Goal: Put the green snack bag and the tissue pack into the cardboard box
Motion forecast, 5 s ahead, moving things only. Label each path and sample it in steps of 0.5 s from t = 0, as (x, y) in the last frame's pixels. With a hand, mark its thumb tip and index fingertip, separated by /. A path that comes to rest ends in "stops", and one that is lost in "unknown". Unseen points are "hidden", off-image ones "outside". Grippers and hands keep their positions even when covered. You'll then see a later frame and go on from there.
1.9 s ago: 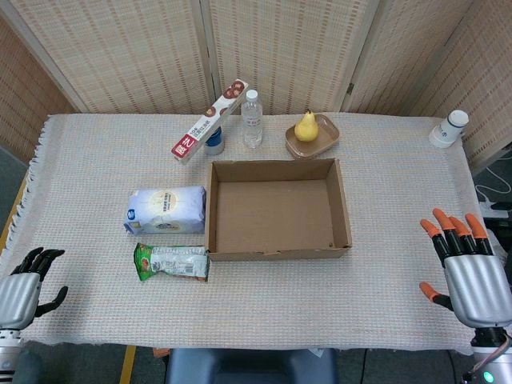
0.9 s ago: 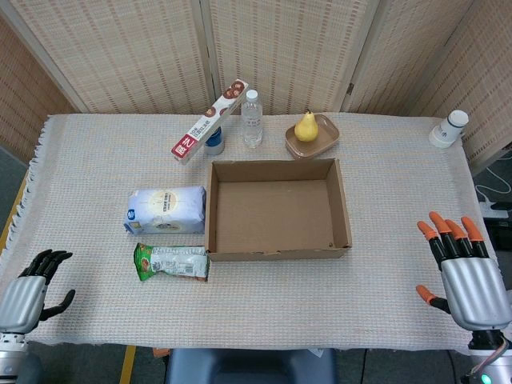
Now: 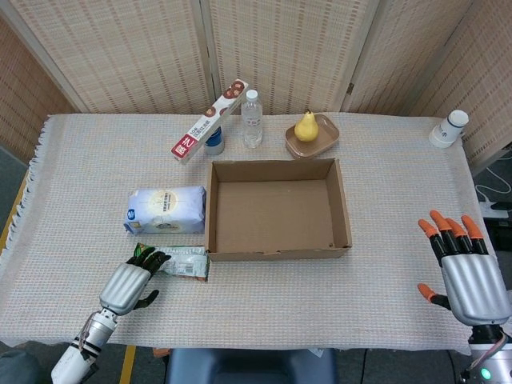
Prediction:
green snack bag: (171, 262) (171, 262) (170, 262) (165, 268) (153, 258) (184, 231) (240, 206) (270, 196) (261, 220) (258, 226) (258, 226)
left robot hand: (157, 292)/(170, 257) (162, 277)/(175, 244) (162, 275)/(171, 250) (155, 276)/(163, 255) (140, 267)/(148, 244) (169, 238)/(178, 215) (227, 212)/(237, 189) (254, 204)/(265, 179) (242, 196)/(264, 155) (172, 203)/(192, 156) (145, 216)/(159, 170)
right robot hand: (419, 286)/(420, 222) (422, 284)/(423, 220) (425, 282)/(427, 218) (426, 282)/(429, 217) (425, 282)/(428, 217) (427, 280)/(432, 215) (436, 275)/(446, 210) (443, 271)/(455, 207) (441, 273)/(452, 208) (434, 276)/(441, 212) (432, 277)/(438, 213)

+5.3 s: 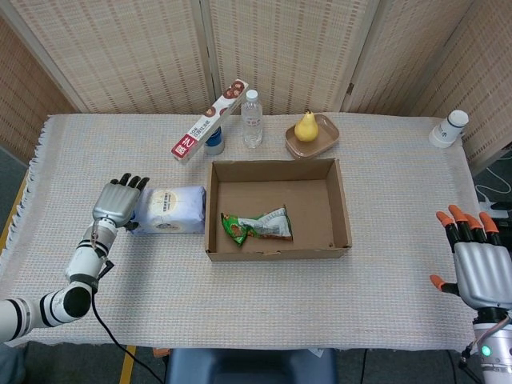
light blue tissue pack: (166, 210) (166, 210) (166, 209) (167, 208) (161, 207) (146, 200) (131, 184) (137, 166) (189, 161) (259, 170) (285, 173)
left robot hand: (137, 225)/(148, 178) (148, 229)/(159, 184) (154, 230)/(166, 185) (151, 229)/(161, 188) (144, 224)/(152, 188) (127, 218)/(134, 180) (109, 204)/(118, 163) (113, 184)/(125, 141) (165, 179)/(177, 134) (234, 190)/(245, 145) (264, 195)/(269, 151)
right robot hand: (432, 278)/(438, 214) (434, 275)/(441, 212) (434, 276)/(442, 213) (434, 276)/(441, 214) (434, 276)/(441, 214) (432, 277)/(439, 214) (431, 277)/(437, 214) (433, 276)/(439, 213) (434, 276)/(442, 213) (437, 275)/(446, 212) (441, 275)/(450, 212)

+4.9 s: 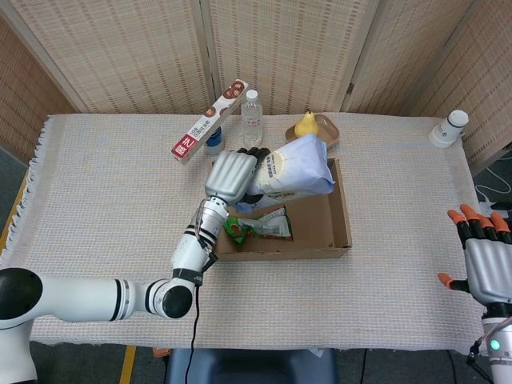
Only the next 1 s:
light blue tissue pack: (284, 174) (281, 182) (287, 193)
left robot hand: (262, 195)/(269, 151) (260, 199)/(266, 148) (241, 196)/(250, 139)

